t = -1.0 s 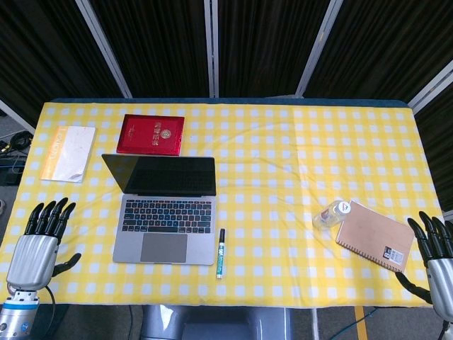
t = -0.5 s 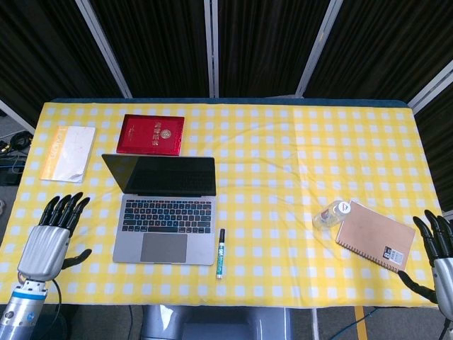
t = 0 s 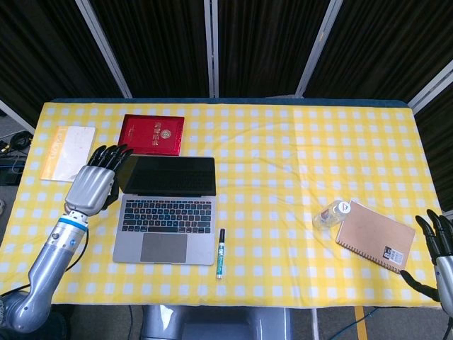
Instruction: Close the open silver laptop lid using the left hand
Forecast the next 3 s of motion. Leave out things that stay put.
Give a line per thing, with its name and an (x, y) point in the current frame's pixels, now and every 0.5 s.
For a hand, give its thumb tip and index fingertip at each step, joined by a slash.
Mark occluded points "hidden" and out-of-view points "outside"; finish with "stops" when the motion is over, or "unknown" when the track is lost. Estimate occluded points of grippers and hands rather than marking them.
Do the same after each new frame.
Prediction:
silver laptop: (164, 209) (164, 209) (164, 213) (164, 223) (165, 229) stops
left robot hand: (116, 184)/(132, 150) (127, 175)/(147, 144) (129, 180)/(147, 161) (128, 202)/(146, 186) (129, 226)/(147, 214) (135, 240)/(154, 232) (144, 247)/(162, 242)
right robot hand: (401, 271)/(417, 217) (396, 271)/(409, 216) (395, 271)/(407, 217) stops

